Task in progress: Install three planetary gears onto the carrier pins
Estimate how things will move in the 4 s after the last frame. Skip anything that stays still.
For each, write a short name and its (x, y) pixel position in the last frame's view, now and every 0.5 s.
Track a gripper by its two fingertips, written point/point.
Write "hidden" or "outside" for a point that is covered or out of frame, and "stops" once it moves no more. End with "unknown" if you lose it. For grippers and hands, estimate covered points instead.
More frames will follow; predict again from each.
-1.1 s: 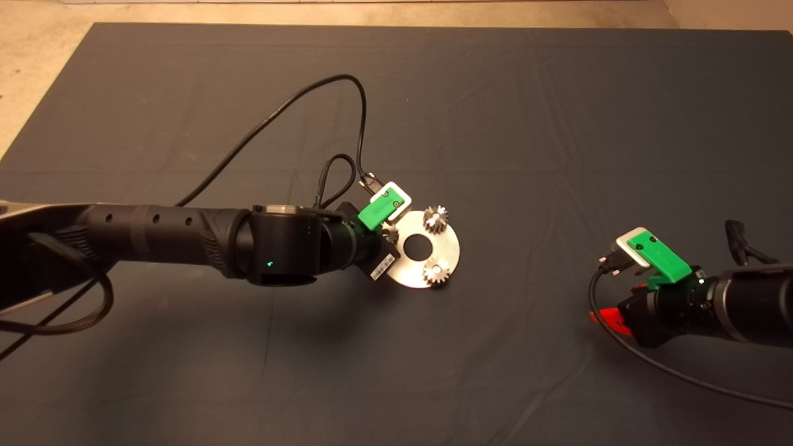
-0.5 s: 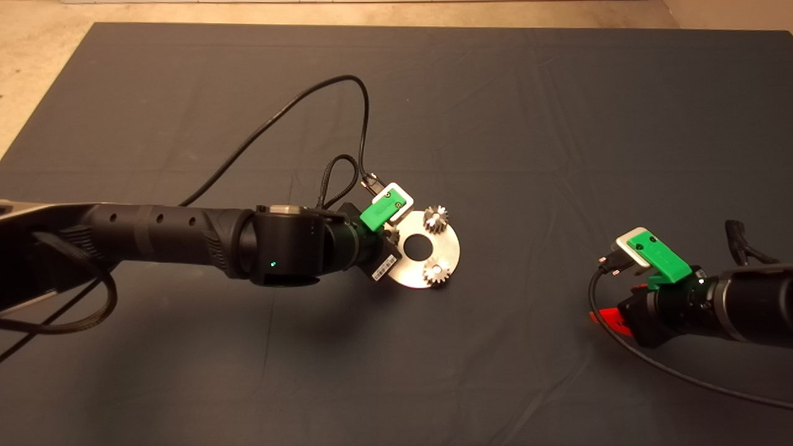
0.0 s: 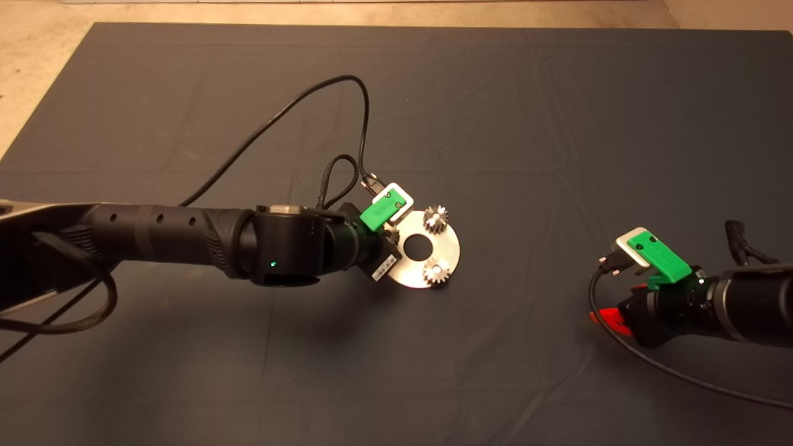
robot's left gripper: (380, 237)/(388, 244) (382, 237)/(390, 245) (382, 243)/(389, 251) (381, 243)/(389, 251) (379, 240)/(391, 254) (378, 239)/(393, 256) (374, 238)/(391, 257) (359, 233)/(382, 258) (343, 250)/(369, 279)

